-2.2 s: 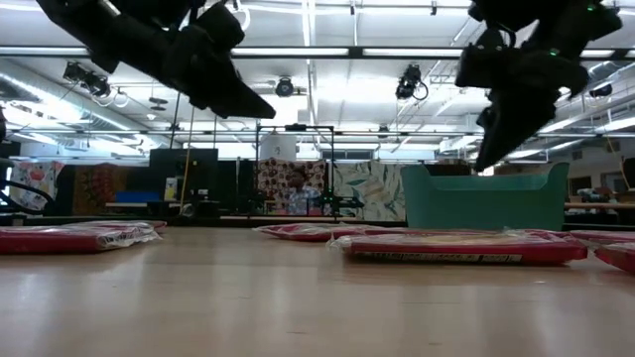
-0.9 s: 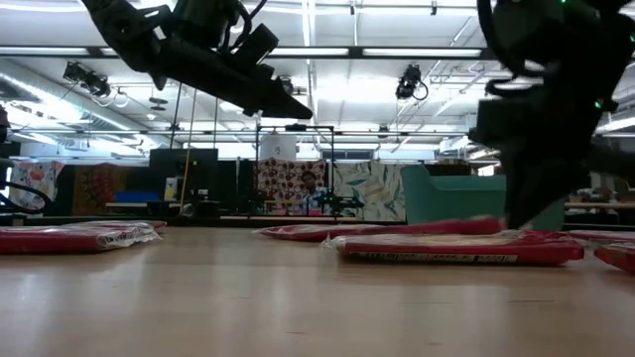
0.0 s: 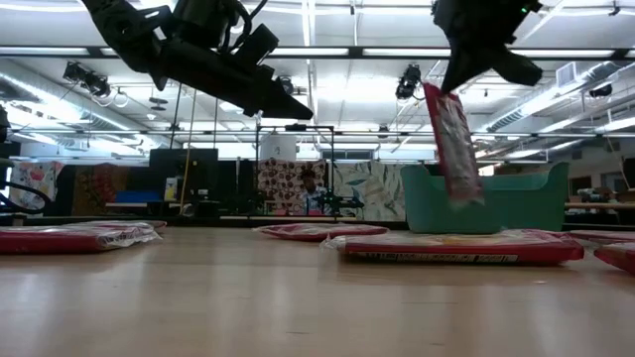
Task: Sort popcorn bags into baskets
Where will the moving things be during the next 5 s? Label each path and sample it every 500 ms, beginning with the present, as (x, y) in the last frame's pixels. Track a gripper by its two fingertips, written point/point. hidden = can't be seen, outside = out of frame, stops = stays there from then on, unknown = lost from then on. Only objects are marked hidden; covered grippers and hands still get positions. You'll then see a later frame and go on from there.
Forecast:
red popcorn bag: (453, 146) (438, 106) (461, 119) (494, 143) (523, 157) (511, 159) (496, 157) (513, 160) (519, 171) (523, 174) hidden
robot's right gripper: (445, 91)/(445, 90) (446, 56)/(446, 56) (464, 79)/(464, 79) (506, 104)/(506, 104) (535, 113)/(535, 113) (507, 114)/(507, 114) (502, 110)/(502, 110) (519, 114)/(519, 114) (514, 130)/(514, 131) (503, 129)/(510, 131) (477, 109)/(487, 115)

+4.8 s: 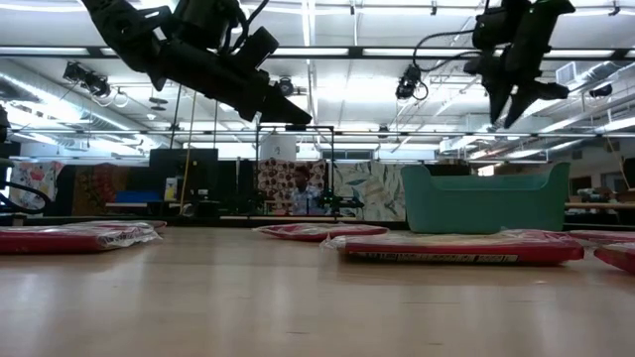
red popcorn bag: (613, 240) (613, 240) (613, 240) (613, 240) (595, 240) (510, 239) (462, 238) stops
robot's left gripper: (311, 120)/(311, 121) (314, 116)/(314, 117) (318, 94)/(316, 93) (318, 104)/(318, 103) (298, 86)/(297, 84) (297, 87)/(297, 85) (298, 111)/(298, 109) (303, 108)/(303, 106) stops
robot's right gripper: (489, 122)/(501, 126) (457, 103)/(461, 107) (466, 140)/(463, 144) (593, 206)/(583, 206) outside/(633, 237) (435, 191)/(427, 188) (469, 197)/(461, 194) (448, 223)/(442, 213) (455, 241)/(453, 225) (461, 244)/(459, 236) (470, 229)/(470, 229)

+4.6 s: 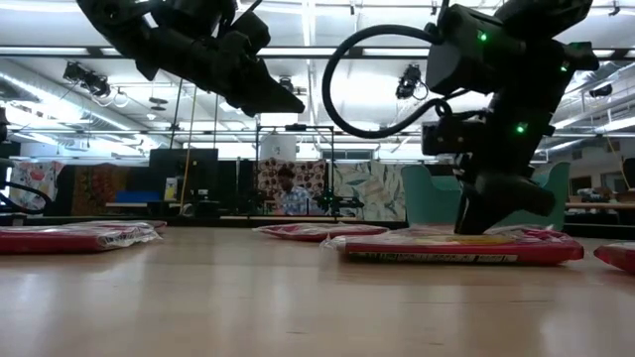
red popcorn bag: (472, 236) (465, 236) (458, 237) (456, 237) (456, 237) (462, 235) (458, 223) (445, 199) (434, 183) (429, 185) (427, 183)
robot's left gripper: (304, 109)/(304, 108) (306, 112)/(306, 110) (325, 146)/(325, 150) (324, 147)/(325, 151) (324, 147)/(325, 151) (324, 147)/(325, 150) (329, 157)/(327, 162) (347, 158)/(346, 174) (370, 171)/(372, 183) (371, 174)/(372, 177) (369, 173)/(370, 175)
robot's right gripper: (464, 244)/(462, 239) (469, 222)/(469, 222) (452, 208)/(451, 206) (409, 223)/(409, 211) (416, 238)/(417, 223) (428, 237)/(427, 232) (411, 215)/(411, 215) (396, 179)/(396, 179) (382, 145)/(382, 145) (386, 140)/(385, 137) (417, 165)/(415, 156)

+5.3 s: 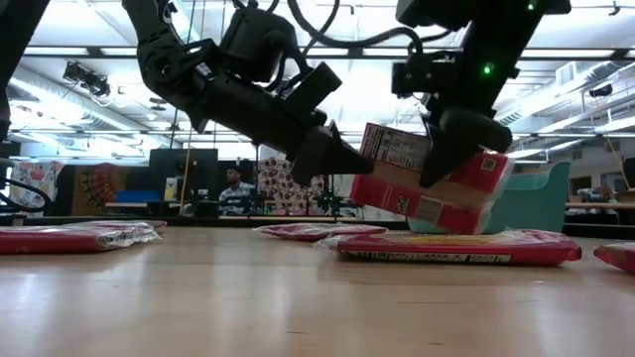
red popcorn bag: (432, 180) (446, 181) (461, 152) (476, 122) (485, 153) (491, 178) (490, 192) (486, 201) hidden hidden hidden
robot's left gripper: (373, 166)/(373, 167) (368, 158)/(372, 165) (349, 108)/(351, 109) (291, 96)/(293, 95) (282, 94)/(283, 93) (282, 95)/(283, 94) (281, 99)/(282, 97) (281, 99)/(282, 97) (281, 101)/(282, 99) (279, 111)/(280, 106) (189, 199)/(187, 193)
robot's right gripper: (424, 185)/(421, 178) (444, 186)/(443, 183) (470, 113)/(470, 111) (477, 126)/(476, 124) (485, 157)/(484, 154) (492, 180)/(486, 169) (497, 154)/(491, 143) (497, 190)/(494, 175) (475, 172)/(475, 160) (420, 168)/(417, 159) (390, 168)/(386, 160)

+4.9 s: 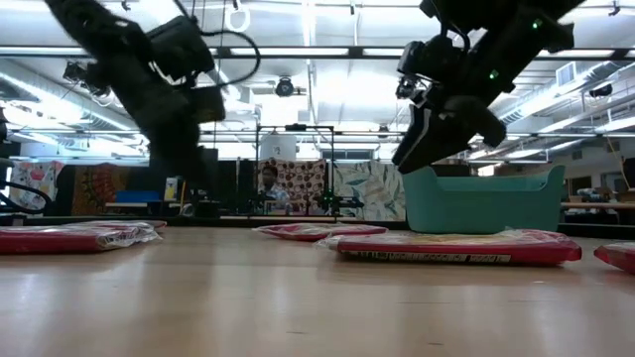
red popcorn bag: (115, 229) (115, 229) (156, 229) (218, 230) (220, 230) (221, 230) (229, 230) (244, 216) (263, 189) (284, 177) (299, 172)
red popcorn bag: (321, 232) (321, 232) (321, 232) (322, 232) (322, 231) (322, 231) (325, 231) (333, 231) (342, 231) stops
robot's left gripper: (214, 194)/(213, 188) (115, 204)/(104, 202) (108, 237)/(101, 244) (237, 177)/(235, 178) (189, 211)/(167, 221) (193, 222)/(168, 236) (195, 227)/(186, 233) (217, 203)/(217, 203) (265, 136)/(265, 136) (295, 113)/(295, 113) (311, 99)/(311, 99)
robot's right gripper: (399, 171)/(394, 162) (389, 171)/(386, 163) (383, 162)/(378, 153) (382, 160)/(377, 152) (386, 161)/(381, 155) (387, 160)/(382, 154) (387, 160)/(382, 154) (383, 154)/(378, 147) (365, 118)/(360, 111) (341, 123)/(341, 114) (316, 159)/(316, 146)

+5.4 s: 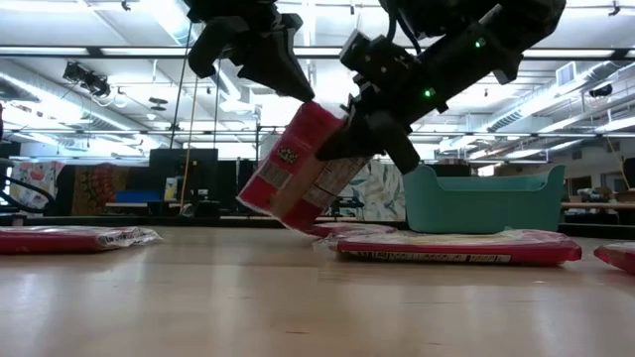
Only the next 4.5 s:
red popcorn bag: (307, 168) (353, 137) (400, 106) (439, 112) (470, 129) (489, 153) (487, 176) (474, 185) hidden hidden
robot's left gripper: (312, 98)/(311, 99) (299, 100)/(296, 102) (317, 97)/(316, 97) (306, 70)/(307, 68) (275, 87)/(278, 85) (285, 129)/(288, 129) stops
robot's right gripper: (319, 154)/(319, 152) (370, 121)/(370, 118) (415, 88)/(415, 87) (439, 99)/(439, 98) (465, 121)/(467, 119) (494, 140)/(495, 138) (474, 171)/(478, 167) (450, 179)/(460, 175) (439, 158)/(451, 154) (477, 182)/(487, 175)

